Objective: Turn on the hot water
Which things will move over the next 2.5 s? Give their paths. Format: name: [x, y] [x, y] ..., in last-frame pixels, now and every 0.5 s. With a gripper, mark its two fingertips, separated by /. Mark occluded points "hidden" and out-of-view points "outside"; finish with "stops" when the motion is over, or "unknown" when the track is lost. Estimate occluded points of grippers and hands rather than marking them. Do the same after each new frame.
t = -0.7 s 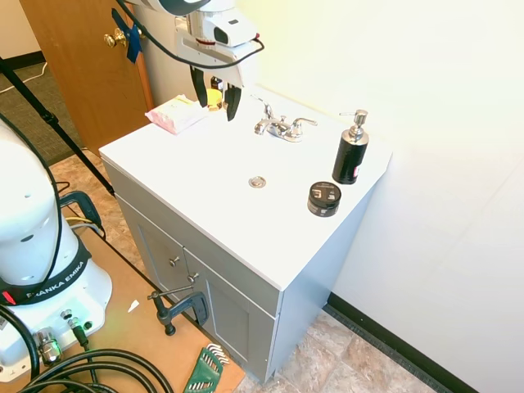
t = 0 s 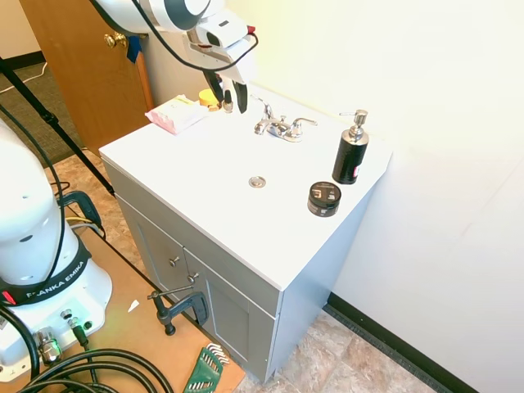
gripper: [246, 107]/[226, 97] [259, 100]/[241, 91] [265, 95]/[247, 87] [273, 97]/[257, 90] [278, 108]/[263, 100] [270, 119]/[255, 108]

